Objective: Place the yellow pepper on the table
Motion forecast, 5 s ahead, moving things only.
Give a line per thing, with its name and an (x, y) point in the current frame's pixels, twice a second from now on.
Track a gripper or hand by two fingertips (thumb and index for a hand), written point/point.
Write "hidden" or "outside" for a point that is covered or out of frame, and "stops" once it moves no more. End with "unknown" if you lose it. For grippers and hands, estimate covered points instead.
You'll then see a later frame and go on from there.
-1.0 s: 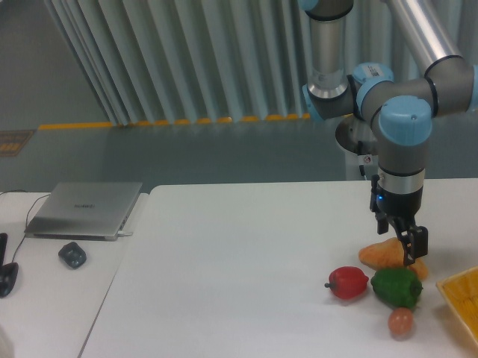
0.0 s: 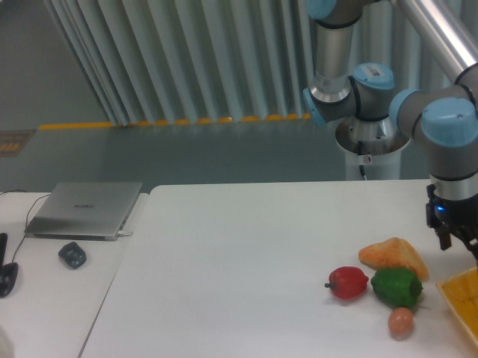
gripper: (477, 271)/(443, 247) outside outside outside outside outside outside outside outside outside outside

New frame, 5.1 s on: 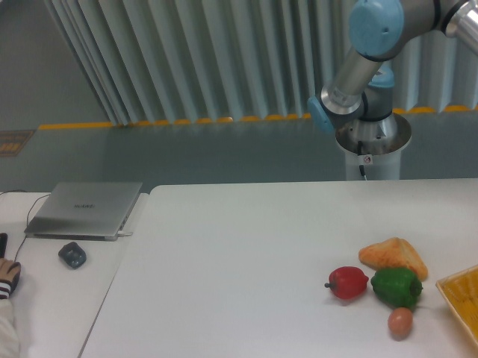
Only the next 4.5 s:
yellow pepper: hidden hidden (472, 250) (421, 244) (383, 236) (364, 234) (357, 238) (351, 241) (339, 233) (332, 228)
human hand: (0, 268)/(3, 259) (1, 263)/(12, 259) (0, 268)/(7, 261) (0, 269)/(7, 262) (0, 270)/(3, 259) (0, 276)/(2, 267) (0, 278)/(2, 270) stops
gripper: outside outside (473, 263)/(457, 252) (415, 256)/(402, 245) (378, 246)/(367, 234) (358, 245)/(347, 233) (360, 251)/(342, 229) (362, 256)/(340, 229) (364, 251)/(340, 224) (370, 263)/(345, 238)

